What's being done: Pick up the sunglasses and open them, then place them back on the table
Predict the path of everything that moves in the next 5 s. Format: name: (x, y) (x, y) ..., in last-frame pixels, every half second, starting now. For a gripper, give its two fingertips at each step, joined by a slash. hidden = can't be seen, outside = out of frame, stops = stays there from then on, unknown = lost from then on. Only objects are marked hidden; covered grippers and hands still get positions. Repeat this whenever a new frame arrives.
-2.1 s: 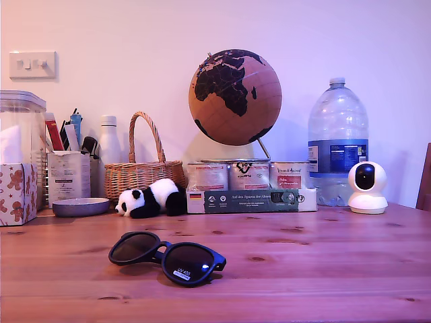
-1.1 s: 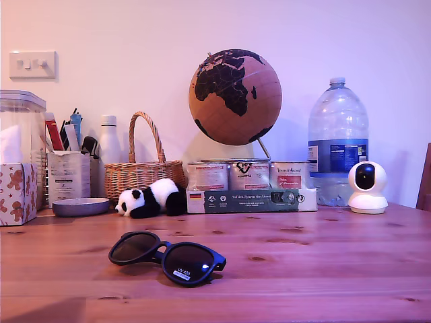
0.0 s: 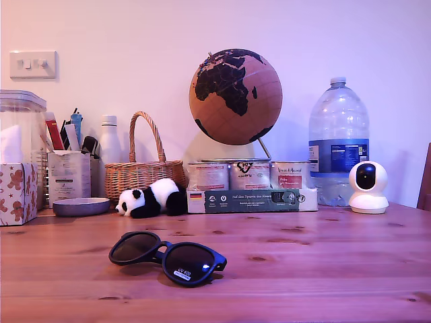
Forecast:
robot's left gripper: outside outside (102, 80)/(102, 80) (130, 170)/(129, 172) (153, 211)/(146, 228) (161, 203)/(155, 218) (173, 215)/(167, 228) (168, 240)/(159, 253) (160, 236)/(151, 248) (167, 235)/(158, 248) (170, 248)/(161, 261)
robot's right gripper: outside (388, 88)/(388, 88) (360, 118)/(361, 118) (332, 153)/(333, 154) (318, 177)/(319, 178) (316, 174)/(317, 174) (316, 174)/(317, 174) (316, 174)/(317, 174) (314, 170)/(315, 170) stops

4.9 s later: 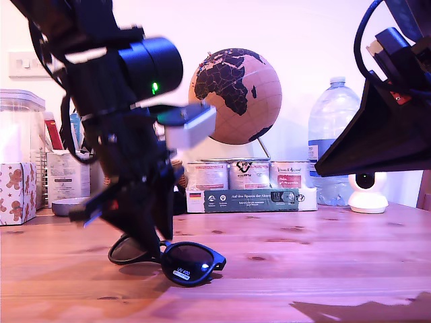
black sunglasses: (168, 258) (168, 257) (169, 256) (173, 235) (187, 204) (221, 192) (231, 178) (223, 179) (228, 180) (232, 180) (234, 181)
robot's left gripper: (170, 243)/(160, 256) (169, 251)/(165, 257) (169, 250)/(166, 254) (169, 240)/(168, 242) (182, 193)/(181, 195) (215, 185)/(214, 187) (224, 172)/(223, 174) (215, 174)/(214, 176) (220, 174)/(219, 176) (224, 174)/(223, 176) (227, 172)/(226, 174)
robot's right gripper: (314, 170)/(315, 170) (314, 170)/(315, 170) (314, 169)/(315, 169) (310, 170)/(311, 170) (290, 145)/(291, 146) (283, 121)/(288, 130) (283, 148)/(288, 156) (261, 157)/(266, 164) (243, 152)/(248, 158) (241, 153)/(246, 160) (239, 167)/(244, 173)

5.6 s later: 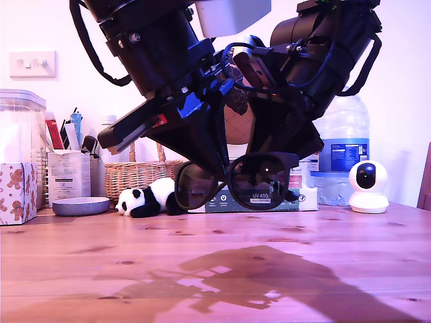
robot's left gripper: (226, 174)/(225, 176) (226, 174)/(225, 176) (229, 171)/(228, 173) (229, 172)/(228, 174) (222, 174)/(221, 175) (224, 172)/(223, 174) (223, 172)/(222, 174) (226, 167)/(225, 169) (233, 167)/(232, 169) (233, 167)/(232, 169) (228, 169)/(226, 171)
robot's right gripper: (247, 181)/(252, 185) (255, 187)/(261, 191) (275, 195)/(281, 197) (279, 193)/(288, 196) (274, 179)/(285, 184) (258, 174)/(271, 180) (256, 172)/(274, 180) (250, 180)/(269, 188) (249, 194)/(268, 200) (263, 202)/(283, 206) (272, 204)/(292, 207)

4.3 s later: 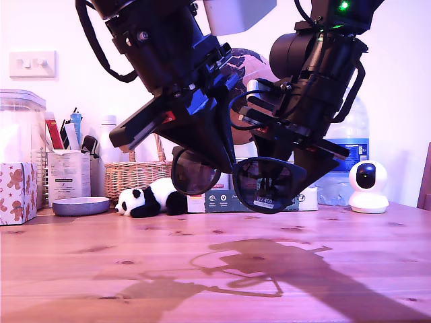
black sunglasses: (239, 179) (239, 180) (233, 182) (228, 182) (223, 183) (217, 185) (211, 187) (212, 185) (213, 184) stops
robot's left gripper: (233, 167)/(232, 169) (231, 168)/(230, 170) (223, 171)/(222, 173) (217, 172)/(216, 174) (217, 174)/(216, 176) (219, 174)/(218, 176) (205, 175)/(203, 177) (206, 173)/(205, 175) stops
robot's right gripper: (259, 200)/(279, 205) (268, 203)/(288, 207) (282, 205)/(302, 208) (286, 206)/(306, 209) (271, 193)/(290, 198) (255, 174)/(265, 176) (239, 168)/(242, 172) (236, 169)/(238, 171) (226, 170)/(228, 170) (228, 198)/(230, 197) (228, 198)/(231, 194)

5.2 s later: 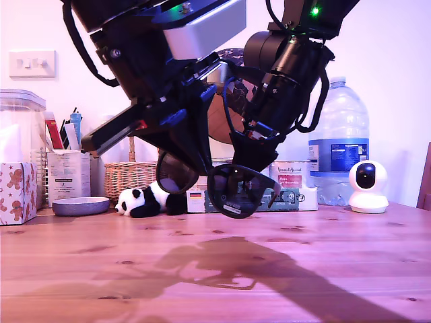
black sunglasses: (216, 184) (226, 184) (231, 184) (231, 184) (232, 185) (233, 186) (230, 185) (227, 184) (226, 178) (220, 185) (210, 201)
robot's left gripper: (210, 172)/(209, 174) (220, 172)/(219, 174) (225, 172)/(223, 174) (225, 172)/(223, 174) (225, 173)/(224, 175) (226, 173)/(224, 175) (226, 173)/(224, 175) (219, 173)/(217, 175) (224, 166)/(224, 167) (224, 166)/(224, 168) (213, 190)/(213, 192)
robot's right gripper: (228, 196)/(231, 192) (223, 190)/(227, 185) (217, 180)/(224, 175) (210, 175)/(218, 171) (206, 179)/(214, 176) (216, 181)/(224, 177) (228, 173)/(236, 170) (265, 185)/(275, 184) (292, 189)/(293, 189) (313, 189)/(313, 189) (314, 190)/(315, 190)

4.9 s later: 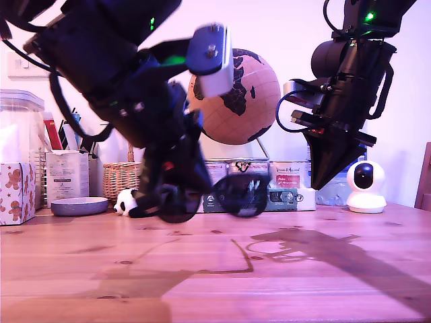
black sunglasses: (212, 196) (202, 221) (199, 243) (201, 250) (203, 252) (203, 252) (201, 252) (198, 252) stops
robot's left gripper: (210, 192)/(210, 194) (198, 220)/(198, 222) (201, 230)/(201, 233) (203, 243)/(203, 246) (203, 229)/(201, 258) (195, 142)/(198, 158) (164, 55)/(164, 55) (134, 71)/(134, 71) (82, 68)/(82, 68) (40, 99)/(40, 99) (30, 111)/(30, 111)
robot's right gripper: (314, 190)/(314, 190) (315, 190)/(315, 190) (313, 190)/(314, 190) (312, 190)/(312, 190) (311, 189)/(311, 189) (308, 187)/(309, 187) (300, 156)/(301, 156) (290, 113)/(290, 113) (350, 111)/(351, 111) (411, 109)/(411, 109) outside

